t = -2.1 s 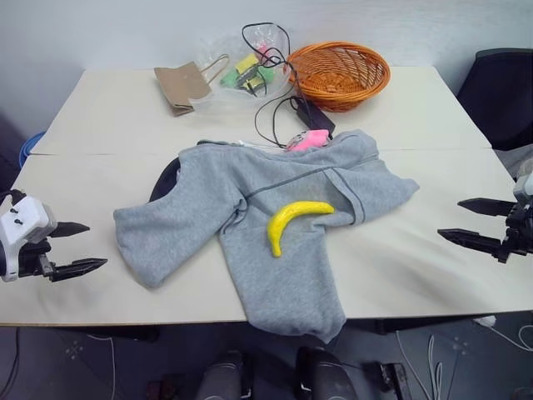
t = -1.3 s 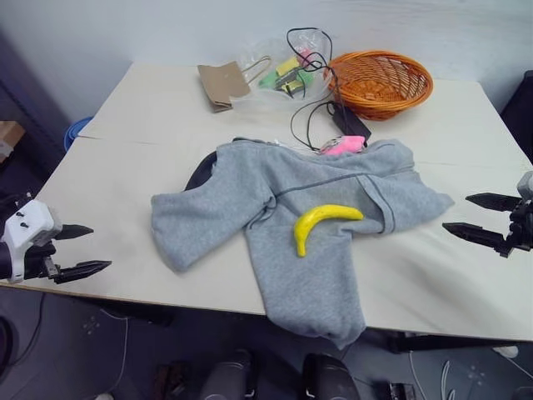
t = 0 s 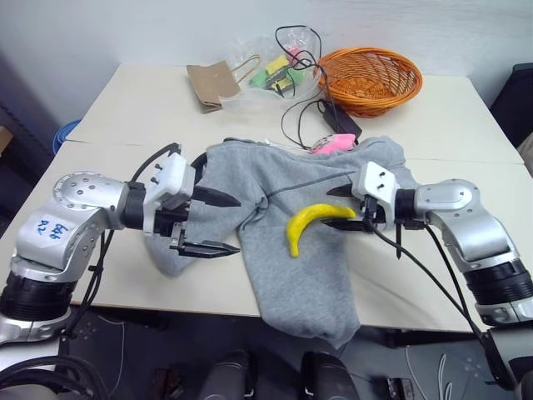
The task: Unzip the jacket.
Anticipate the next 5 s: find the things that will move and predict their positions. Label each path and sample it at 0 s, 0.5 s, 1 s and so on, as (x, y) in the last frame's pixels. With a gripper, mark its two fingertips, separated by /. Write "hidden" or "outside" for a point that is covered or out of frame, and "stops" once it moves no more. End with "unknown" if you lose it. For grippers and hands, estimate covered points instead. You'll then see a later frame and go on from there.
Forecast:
yellow banana: (311, 219) (306, 209) (471, 184) (490, 245) (492, 247) (493, 247) (491, 245) (490, 245) (493, 248) (494, 248) (497, 250)
grey zip-up jacket: (289, 217) (291, 217) (300, 218) (288, 217) (288, 217) (290, 216) (286, 218) (281, 253) (285, 255) (286, 256) (289, 258)
pink plush keychain: (334, 145) (336, 145) (347, 148) (332, 145) (334, 145) (336, 143) (331, 143) (301, 152) (281, 156) (283, 155) (287, 154)
left gripper: (242, 204)/(241, 250) (256, 192)/(257, 237) (280, 202)/(279, 247) (279, 216)/(275, 257) (258, 202)/(250, 241) (259, 202)/(251, 233) (236, 215)/(232, 227) (183, 296)/(180, 300) (190, 306)/(181, 317) (225, 222)/(215, 259) (273, 141)/(286, 165)
right gripper: (326, 193)/(320, 222) (325, 199)/(318, 212) (485, 193)/(475, 202) (498, 242)/(481, 249) (494, 189)/(466, 205) (404, 190)/(400, 219) (407, 223)/(404, 228) (396, 304)/(386, 320) (397, 300)/(393, 321) (392, 235)/(380, 277) (389, 191)/(361, 226)

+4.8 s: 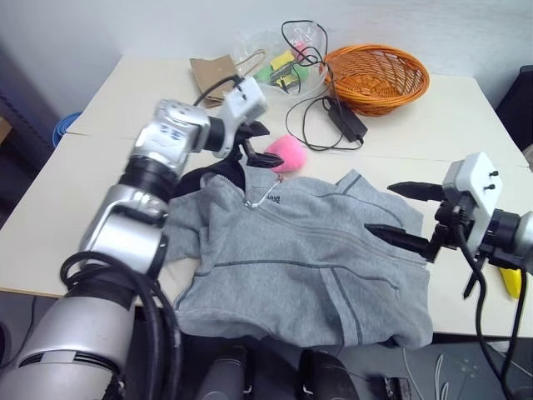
pink plush keychain: (285, 154) (291, 153) (289, 153) (287, 152) (285, 148) (282, 145) stops
left gripper: (270, 132)/(284, 162) (277, 155)/(290, 170) (280, 173)/(287, 184) (278, 177)/(284, 185) (269, 165)/(273, 170) (259, 152)/(262, 156) (269, 142)/(271, 145) (268, 144)/(271, 148) (267, 136)/(270, 140) (270, 136)/(272, 139) (267, 141)/(269, 145)
right gripper: (387, 188)/(364, 226) (391, 197)/(357, 227) (396, 200)/(361, 229) (391, 200)/(357, 230) (383, 197)/(351, 226) (374, 193)/(345, 223) (363, 190)/(336, 222) stops

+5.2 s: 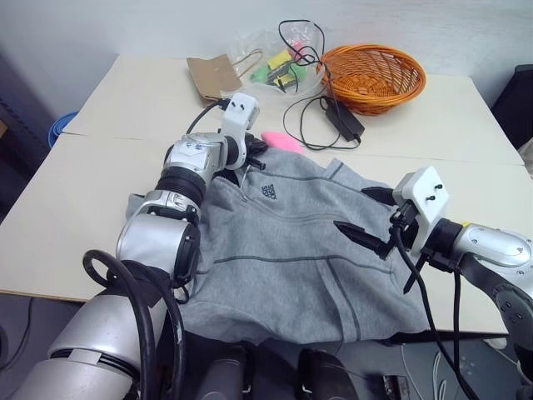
yellow banana: (495, 247) (495, 247) (495, 247) (490, 245) (485, 243) (483, 243) (486, 243) (489, 244) (489, 244) (488, 244) (485, 243)
pink plush keychain: (281, 144) (251, 109) (303, 140) (259, 217) (254, 215) (251, 217) (266, 217) (312, 203) (356, 188) (370, 190) (433, 188)
left gripper: (266, 143)/(268, 148) (267, 82)/(270, 86) (304, 112)/(320, 137) (295, 192)/(299, 232) (234, 180)/(238, 222) (188, 201)/(192, 246) (207, 182)/(212, 229) (231, 180)/(232, 219) (250, 194)/(245, 221) stops
right gripper: (361, 191)/(333, 222) (361, 189)/(333, 220) (361, 188)/(333, 219) (363, 192)/(336, 224) (325, 190)/(306, 226) (268, 192)/(259, 220) (283, 202)/(276, 213) (331, 195)/(325, 200) (376, 185)/(371, 188) (392, 187)/(387, 190) (460, 187)/(454, 190)

